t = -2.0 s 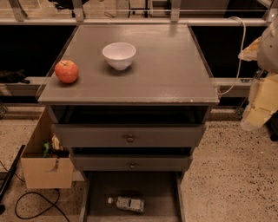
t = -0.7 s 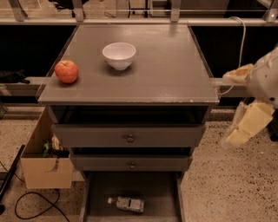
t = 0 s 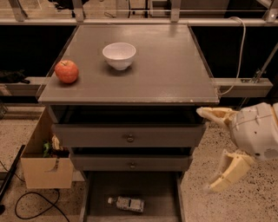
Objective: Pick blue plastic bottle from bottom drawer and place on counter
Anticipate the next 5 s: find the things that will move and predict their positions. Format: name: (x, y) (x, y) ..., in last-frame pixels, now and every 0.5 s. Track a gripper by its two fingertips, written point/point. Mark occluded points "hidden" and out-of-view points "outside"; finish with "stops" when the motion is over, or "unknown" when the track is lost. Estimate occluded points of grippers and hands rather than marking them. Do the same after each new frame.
gripper with yellow fingers: (197, 111)/(205, 190) (186, 113)/(193, 192) (179, 129)/(175, 208) (180, 151)/(171, 220) (181, 157)/(172, 220) (178, 155)/(170, 215) (175, 153)/(169, 209) (175, 153)/(172, 205) (179, 156)/(179, 207) (175, 160)/(174, 209) (169, 170)/(168, 215)

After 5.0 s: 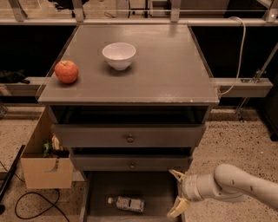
gripper with yellow fingers: (169, 170)/(168, 215) (166, 175)/(163, 216) (162, 179)/(159, 217) (158, 182)/(154, 218) (152, 187)/(147, 220) (146, 189)/(141, 220) (142, 190)/(137, 220) (139, 194)/(136, 217) (137, 199)/(135, 213) stops

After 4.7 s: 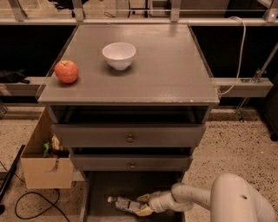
clear plastic bottle with white cap: (127, 205) (128, 206) (132, 209) (136, 213) (140, 213) (154, 201) (160, 197) (162, 195) (166, 188) (173, 169) (173, 146)
gripper with yellow fingers: (137, 199)/(135, 213) (137, 198)/(136, 213) (140, 201)/(139, 217) (145, 203)/(145, 220) (152, 204)/(152, 220) (164, 193)/(162, 214) (169, 189)/(167, 210) (171, 187)/(169, 207) (176, 180)/(174, 200) (183, 160)/(181, 181) (187, 135)/(188, 157)

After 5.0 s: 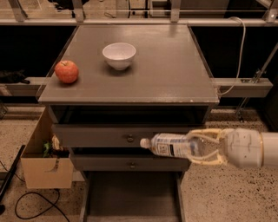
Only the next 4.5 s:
clear plastic bottle with white cap: (173, 146) (180, 127) (183, 111) (185, 97) (186, 84) (185, 81) (185, 78) (187, 83) (195, 82) (203, 79)
gripper with yellow fingers: (187, 135)/(188, 157) (196, 115)/(199, 137) (201, 98)/(203, 120) (203, 82)/(204, 104) (205, 67)/(205, 89) (198, 64)/(197, 84) (191, 62)/(190, 80) (195, 72)/(193, 83) (193, 80)/(191, 85) (189, 85)/(189, 88)

